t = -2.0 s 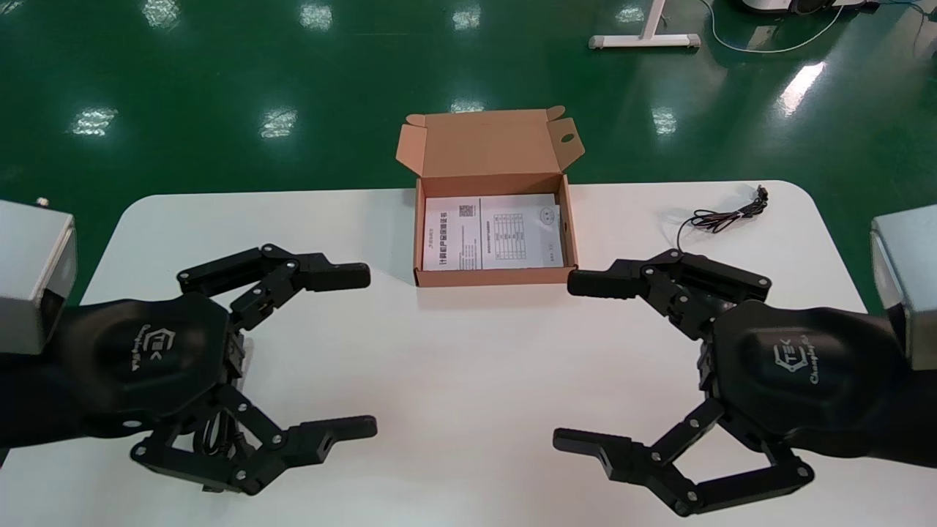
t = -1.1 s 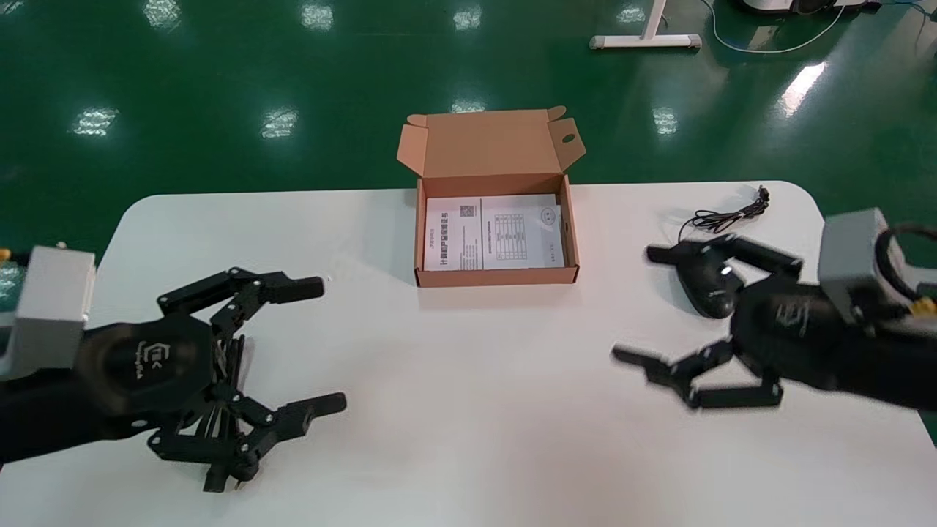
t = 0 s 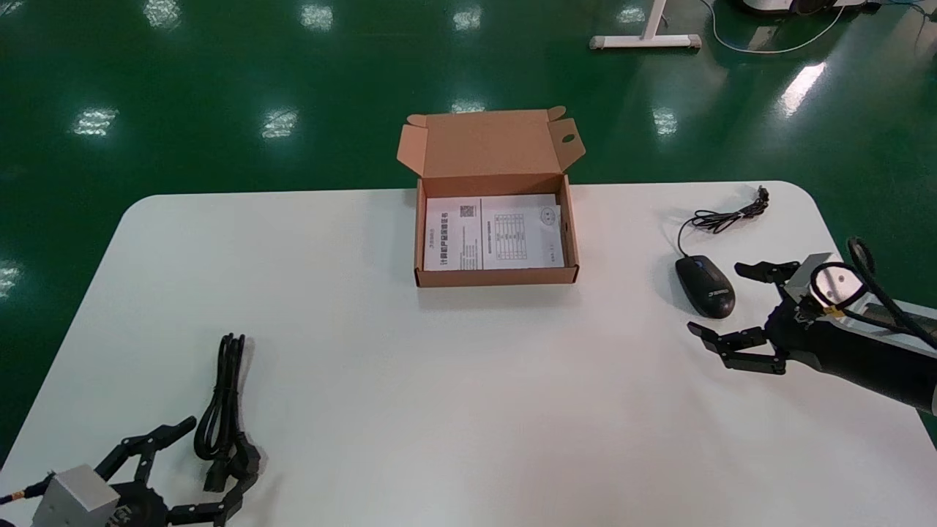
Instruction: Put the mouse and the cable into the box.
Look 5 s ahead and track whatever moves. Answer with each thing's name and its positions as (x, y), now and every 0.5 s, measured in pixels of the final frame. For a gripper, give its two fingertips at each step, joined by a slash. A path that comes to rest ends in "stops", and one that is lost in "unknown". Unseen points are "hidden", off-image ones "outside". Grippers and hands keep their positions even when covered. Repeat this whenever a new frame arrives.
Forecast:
black wired mouse: (707, 280) (707, 280) (707, 280) (707, 280) (707, 280) (707, 280) (707, 280) (707, 278) (706, 274) (706, 270) (712, 191)
black bundled power cable: (227, 417) (227, 417) (226, 416) (225, 414) (221, 411) (215, 408) (209, 406) (207, 404) (210, 399) (213, 394) (226, 355)
robot's left gripper: (250, 467)/(202, 420) (245, 459)/(194, 421) (261, 438)/(209, 404) (262, 434)/(211, 401) (256, 433)/(204, 401) (250, 433)/(198, 403) (233, 432)/(177, 407) (231, 431)/(177, 406) (229, 425)/(186, 406) (219, 410)/(198, 400) (212, 348)/(204, 344)
robot's right gripper: (698, 312)/(737, 267) (687, 307)/(727, 269) (683, 292)/(726, 261) (695, 292)/(739, 265) (694, 294)/(739, 269) (693, 294)/(738, 270) (693, 294)/(738, 269) (693, 294)/(737, 269) (694, 291)/(732, 271) (698, 283)/(724, 269) (723, 208)/(751, 194)

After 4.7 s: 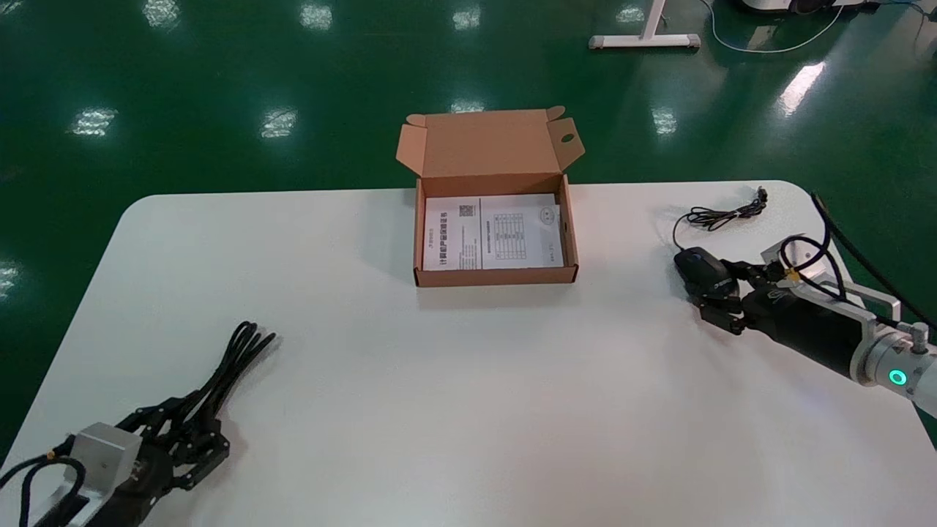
black wired mouse: (706, 268) (717, 141) (728, 13) (652, 81) (576, 150) (501, 218) (502, 218) (503, 218) (507, 221) (511, 220) (512, 228)
black bundled power cable: (214, 392) (234, 330) (255, 268) (271, 250) (288, 232) (305, 214) (309, 222) (314, 231) (315, 239) (312, 244) (330, 233)
robot's left gripper: (214, 390)/(200, 384) (215, 325)/(211, 322) (239, 270)/(234, 266) (282, 218)/(278, 215) (292, 210)/(288, 207) (288, 215)/(283, 213) (288, 227)/(283, 224) (298, 235)/(294, 232) (300, 241)/(296, 238) (295, 248)/(291, 245) (308, 239)/(304, 236)
robot's right gripper: (703, 266)/(728, 252) (740, 149)/(772, 133) (704, 46)/(737, 25) (601, 87)/(628, 61) (561, 148)/(584, 120) (512, 211)/(530, 184) (486, 233)/(502, 207) (504, 238)/(520, 213) (512, 237)/(528, 213) (520, 234)/(536, 211) (517, 231)/(533, 206)

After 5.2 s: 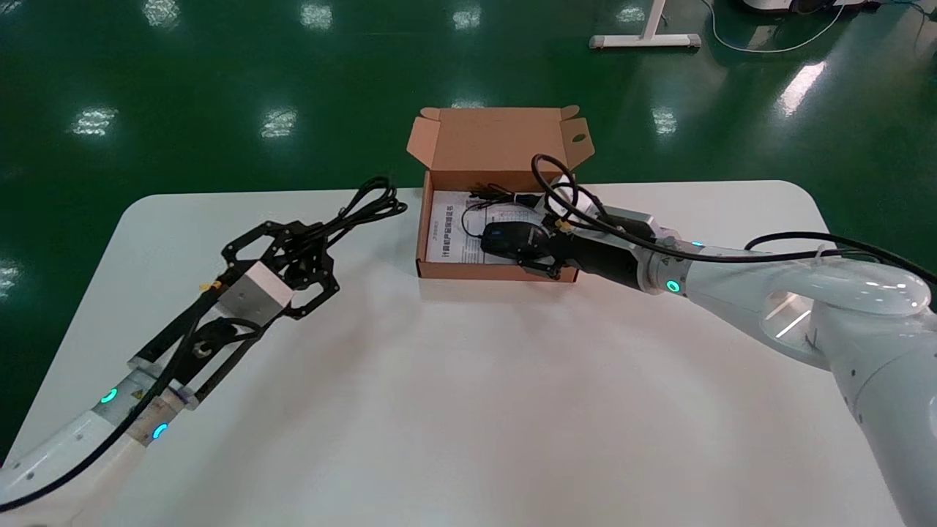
black bundled power cable: (343, 224) (448, 209) (496, 203) (482, 210) (479, 217) stops
robot's left gripper: (324, 224)/(321, 220) (430, 179)/(427, 175) (476, 201)/(475, 197) (472, 203)/(469, 197) (469, 186)/(459, 162) (462, 174)/(436, 128) (442, 172)/(402, 109) (421, 200)/(381, 124) (394, 301)/(371, 203) (365, 429)/(363, 304) (365, 428)/(363, 303)
robot's right gripper: (519, 227)/(538, 200) (555, 178)/(587, 136) (566, 172)/(604, 123) (567, 171)/(605, 122) (556, 154)/(597, 105) (559, 112)/(607, 65) (585, 108)/(634, 56) (598, 143)/(641, 80) (591, 253)/(619, 167) (585, 417)/(591, 295) (585, 419)/(591, 297)

